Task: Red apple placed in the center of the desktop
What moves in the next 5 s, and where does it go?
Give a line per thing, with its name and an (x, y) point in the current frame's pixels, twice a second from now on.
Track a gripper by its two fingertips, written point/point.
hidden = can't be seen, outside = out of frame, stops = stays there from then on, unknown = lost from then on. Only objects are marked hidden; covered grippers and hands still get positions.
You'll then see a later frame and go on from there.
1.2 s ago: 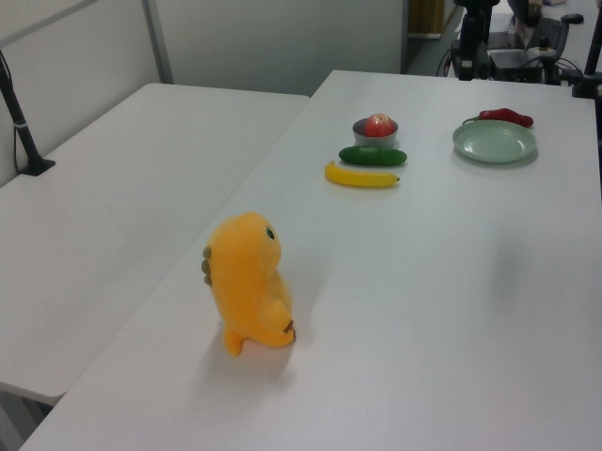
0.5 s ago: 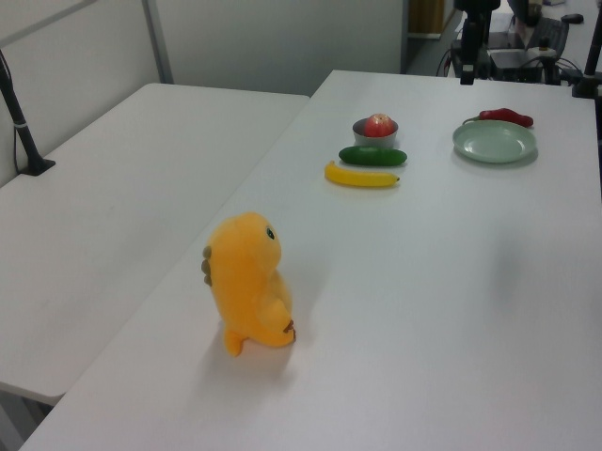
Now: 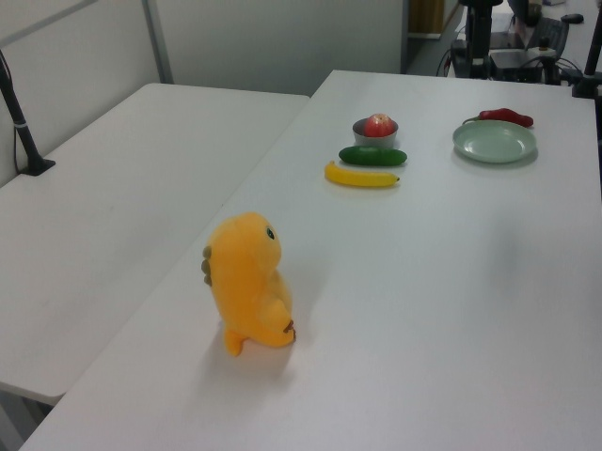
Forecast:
red apple: (379, 128) (379, 128) (379, 128) (379, 128) (379, 128) (379, 128) (379, 128) (375, 102) (389, 81) (428, 96) (452, 142)
gripper: (471, 63)/(474, 77) (423, 61)/(417, 77) (392, 72)/(381, 90) (384, 97)/(371, 116) (385, 107)/(372, 126) (381, 113)/(370, 130) (378, 115)/(369, 130) (374, 95)/(365, 110) (381, 55)/(372, 68) (421, 76)/(416, 89) (448, 129)/(445, 142)

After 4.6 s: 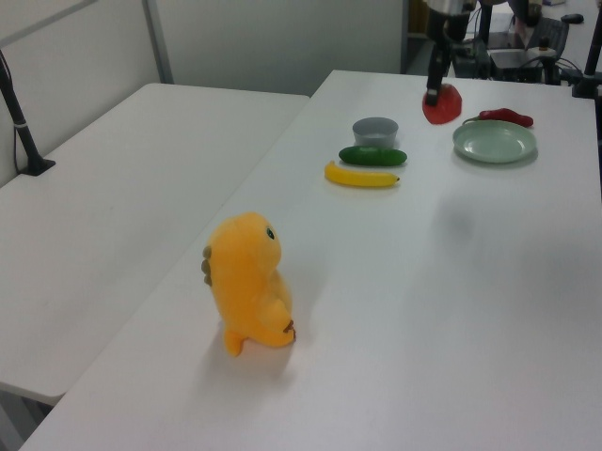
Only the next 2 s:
red apple: (442, 104) (456, 158) (448, 200) (447, 208) (457, 213)
gripper: (432, 89)/(428, 101) (449, 143)/(445, 156) (441, 186)/(436, 200) (438, 193)/(433, 209) (443, 161)/(430, 183)

